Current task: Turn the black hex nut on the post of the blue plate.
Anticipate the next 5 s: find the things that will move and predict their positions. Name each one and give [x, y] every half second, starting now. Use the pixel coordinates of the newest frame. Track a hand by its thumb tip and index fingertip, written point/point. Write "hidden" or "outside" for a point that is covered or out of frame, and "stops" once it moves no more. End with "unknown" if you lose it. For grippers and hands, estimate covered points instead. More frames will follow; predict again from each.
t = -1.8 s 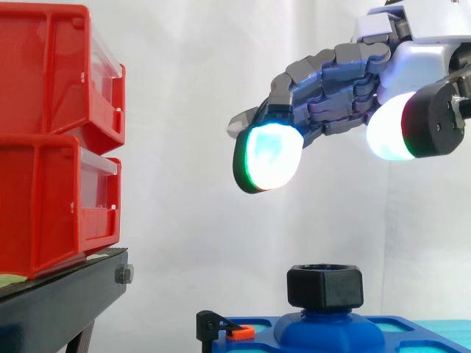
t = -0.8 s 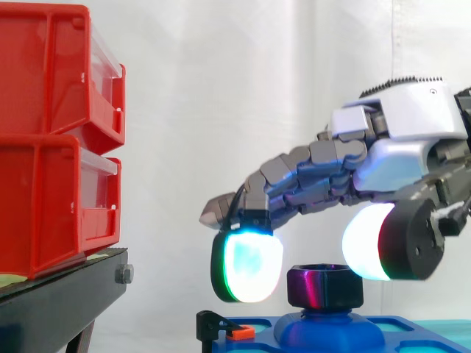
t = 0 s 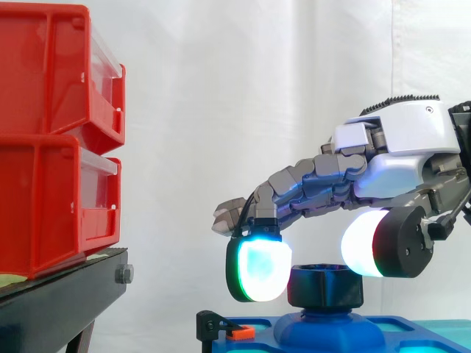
robot hand with glowing fingertips: [362, 252]/[262, 292] [361, 245]/[265, 285] [358, 229]/[254, 265] [355, 212]/[242, 245] [365, 217]/[234, 248] [374, 218]/[240, 261] [374, 219]/[254, 272] [372, 227]/[266, 282] [370, 212]/[272, 266] [368, 192]/[275, 243] [356, 167]/[259, 229]

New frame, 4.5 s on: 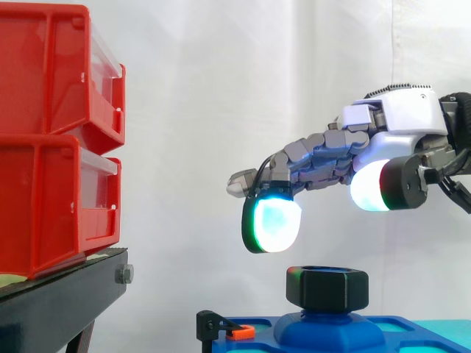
robot hand with glowing fingertips: [368, 192]/[275, 243] [356, 167]/[259, 229] [370, 186]/[256, 255] [392, 242]/[261, 272] [392, 264]/[258, 271] [390, 274]/[258, 277] [384, 270]/[258, 284] [372, 237]/[261, 282] [381, 238]/[271, 291] [378, 231]/[274, 281] [375, 225]/[277, 270]

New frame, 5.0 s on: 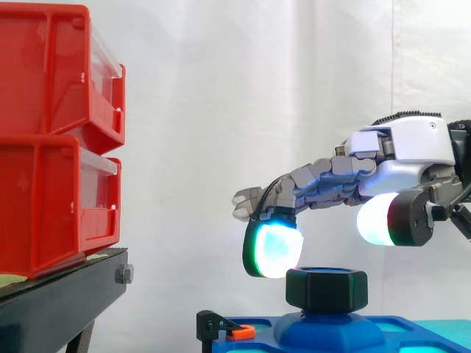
robot hand with glowing fingertips: [375, 225]/[277, 270] [369, 186]/[260, 243] [381, 195]/[261, 257] [403, 233]/[273, 295] [407, 251]/[278, 307] [403, 246]/[276, 295] [396, 240]/[272, 284] [395, 237]/[272, 278] [395, 236]/[274, 273] [388, 216]/[272, 256] [380, 197]/[271, 240]

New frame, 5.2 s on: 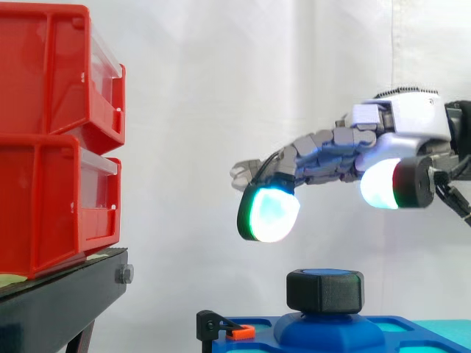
robot hand with glowing fingertips: [378, 189]/[270, 234] [382, 220]/[263, 239] [381, 245]/[257, 253] [376, 266]/[253, 273] [374, 286]/[252, 293] [382, 283]/[258, 298] [377, 251]/[262, 296] [377, 241]/[267, 291] [378, 235]/[274, 287] [380, 232]/[278, 282] [371, 186]/[262, 250]

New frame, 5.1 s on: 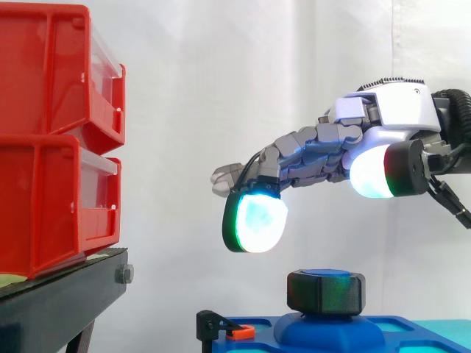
robot hand with glowing fingertips: [369, 177]/[259, 243] [374, 192]/[262, 258] [379, 206]/[265, 272] [383, 221]/[269, 287] [385, 220]/[276, 281] [386, 214]/[280, 271] [384, 203]/[276, 253] [395, 261]/[268, 272] [392, 277]/[263, 278] [389, 292]/[258, 283] [388, 301]/[255, 289]

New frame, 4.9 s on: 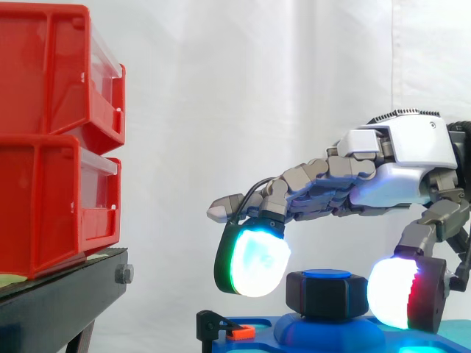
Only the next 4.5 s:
robot hand with glowing fingertips: [387, 304]/[255, 288] [390, 288]/[256, 294] [384, 238]/[266, 301] [372, 218]/[266, 295] [372, 216]/[272, 289] [365, 188]/[266, 262] [368, 220]/[253, 258] [376, 289]/[247, 284] [380, 305]/[249, 299] [385, 273]/[262, 317]

